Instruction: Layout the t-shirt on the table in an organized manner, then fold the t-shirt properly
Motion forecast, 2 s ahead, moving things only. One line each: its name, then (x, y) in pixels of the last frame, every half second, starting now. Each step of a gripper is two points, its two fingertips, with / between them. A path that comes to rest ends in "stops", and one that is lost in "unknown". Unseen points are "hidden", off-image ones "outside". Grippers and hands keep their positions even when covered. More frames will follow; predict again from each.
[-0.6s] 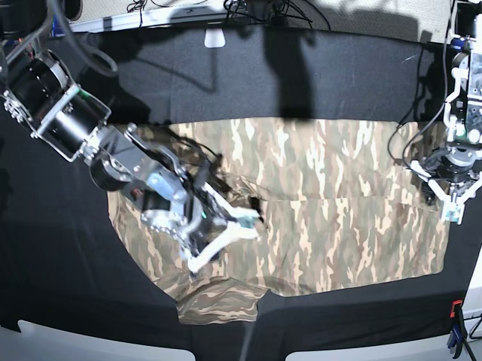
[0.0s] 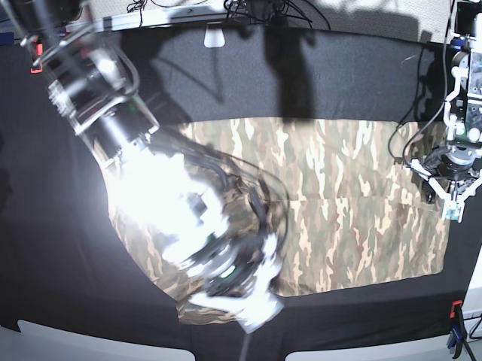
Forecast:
robot's left gripper: (442, 204)/(428, 202) (442, 207)/(428, 204) (442, 207)/(428, 204) (402, 185)/(391, 175) (420, 141)/(412, 127)
robot's right gripper: (270, 284)/(253, 298) (237, 292)/(220, 300) (205, 282)/(189, 288) (150, 244)/(134, 256) (142, 170)/(127, 189)

